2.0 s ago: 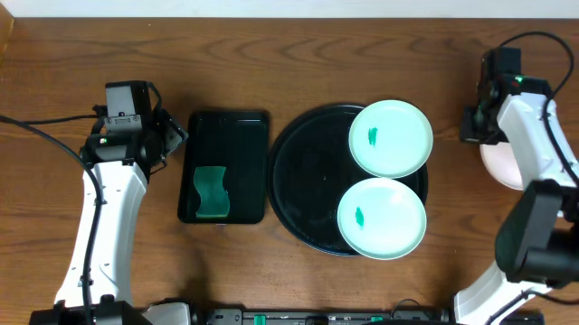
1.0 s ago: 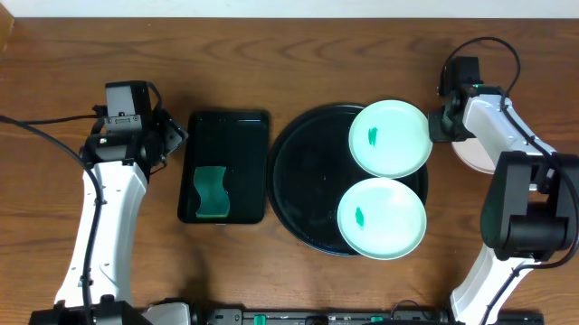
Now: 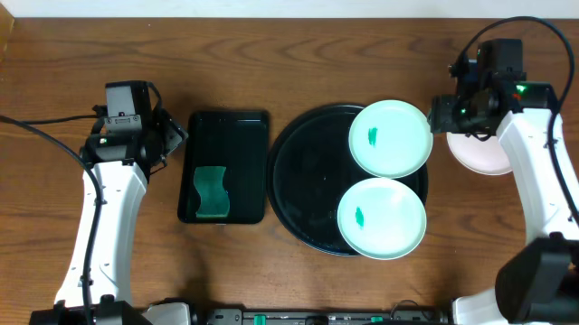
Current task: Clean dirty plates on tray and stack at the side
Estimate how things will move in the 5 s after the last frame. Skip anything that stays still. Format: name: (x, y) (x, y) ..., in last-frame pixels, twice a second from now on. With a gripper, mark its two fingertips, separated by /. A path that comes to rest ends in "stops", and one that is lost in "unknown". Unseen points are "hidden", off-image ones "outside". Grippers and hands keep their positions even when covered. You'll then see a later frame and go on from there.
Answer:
mint green plate: (391, 139) (391, 139) (369, 138) (337, 137) (315, 137) (320, 141) (323, 147) (322, 148) (320, 149) (316, 153) (316, 156)
robot's right gripper: (428, 119)/(456, 120) (423, 135)/(438, 136) (421, 133)/(421, 133) (372, 122)/(372, 122) (357, 131)/(357, 131) (362, 130)/(362, 130) (361, 139)/(361, 139) (360, 140)/(360, 140) (357, 144)/(357, 144) (356, 147)/(356, 147) (355, 151)/(355, 151)

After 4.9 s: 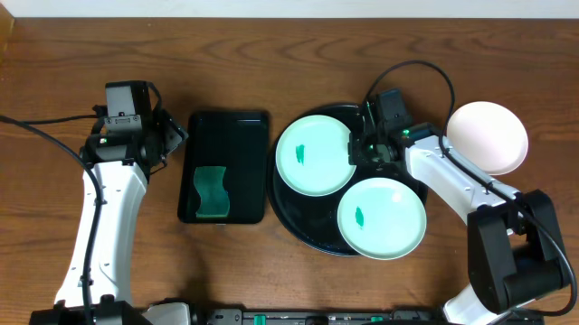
green sponge: (212, 192) (212, 192) (212, 192) (212, 192) (212, 192) (212, 192) (212, 192) (211, 193) (211, 194) (210, 192) (204, 169)
robot's left gripper: (142, 154)/(171, 129) (142, 154)/(171, 129) (142, 153)/(171, 128) (155, 158)/(186, 137) (191, 168)/(221, 161) (198, 191)/(223, 186) (202, 194)/(226, 189) (204, 193)/(222, 189) (209, 194)/(217, 193) (209, 187)/(211, 187) (199, 167)/(202, 166)
robot's right gripper: (354, 150)/(354, 150) (356, 151)/(356, 151) (355, 155)/(355, 155) (344, 153)/(363, 155) (342, 153)/(358, 154) stops

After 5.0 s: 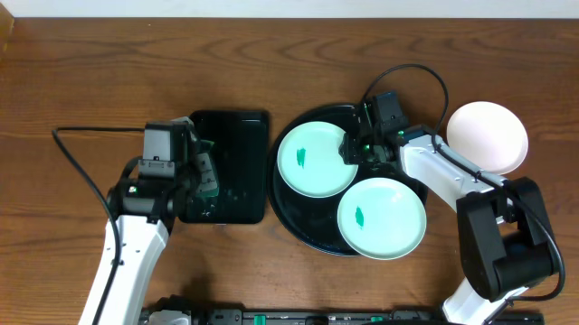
green sponge: (204, 169) (204, 171) (205, 171) (205, 170) (205, 169) (205, 169) (205, 168) (205, 164) (207, 159) (218, 150) (249, 148)
robot's left gripper: (199, 167)/(202, 166) (199, 167)/(201, 167) (200, 169)/(203, 168) (201, 167)/(203, 166) (201, 166)/(203, 166) (201, 166)/(203, 166) (201, 166)/(203, 165) (201, 159)/(204, 159) (205, 150)/(207, 149) (219, 144)/(221, 144) (245, 147)/(247, 147)
robot's right gripper: (340, 150)/(355, 151) (339, 150)/(355, 151) (346, 149)/(356, 149) (352, 155)/(360, 155) (340, 157)/(374, 158) (354, 158)/(361, 158) (355, 159)/(355, 159) stops

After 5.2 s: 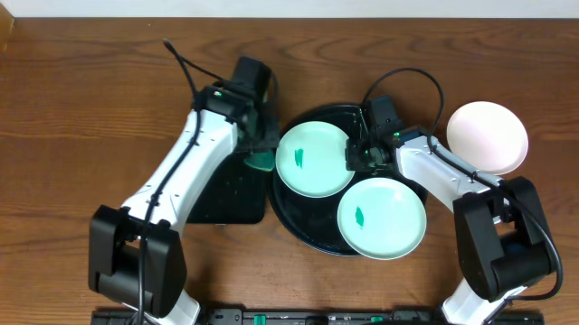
green sponge: (261, 147) (297, 150) (292, 153) (291, 155) (289, 157) stops
robot's left gripper: (262, 141)/(264, 141) (297, 144)/(299, 144) (291, 147)/(293, 147) (290, 152)/(292, 152) (287, 151)/(289, 151) (288, 151)/(290, 151) (284, 156)/(286, 156) (284, 157)/(286, 157) (286, 159)/(288, 159) stops

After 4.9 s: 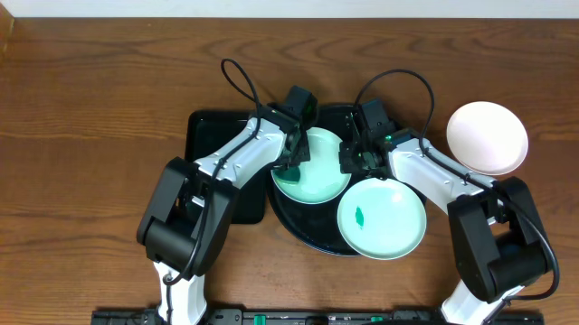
green sponge: (290, 161) (294, 160) (311, 163) (308, 159) (301, 157) stops
robot's left gripper: (288, 160)/(290, 159) (297, 158)/(299, 157) (313, 159)/(315, 159) (305, 143)/(307, 143) (298, 149)/(301, 149) (298, 155)/(300, 155) stops
robot's right gripper: (348, 159)/(348, 159) (351, 159)/(351, 159) (352, 158)/(352, 158) (350, 158)/(350, 158) (347, 159)/(347, 159) (346, 160)/(346, 160) (349, 164)/(351, 163) (349, 159)/(371, 156) (396, 152)/(419, 151) (404, 159)/(425, 157) (413, 157)/(431, 156)

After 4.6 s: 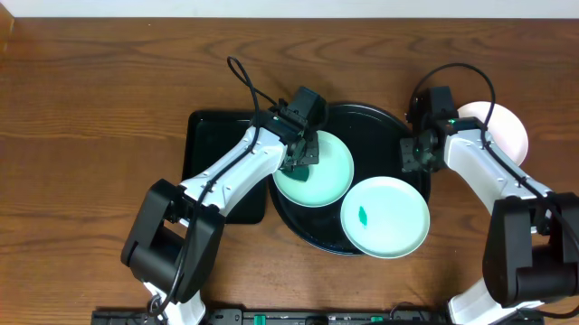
robot's right gripper: (406, 159)/(427, 157) (418, 156)/(432, 156) (419, 157)/(431, 157) (421, 164)/(425, 164) (419, 163)/(425, 163) (417, 163)/(424, 163) (414, 163)/(423, 163) (413, 163)/(424, 163) (384, 143)/(393, 143) (351, 158)/(361, 156) (347, 160)/(356, 158)

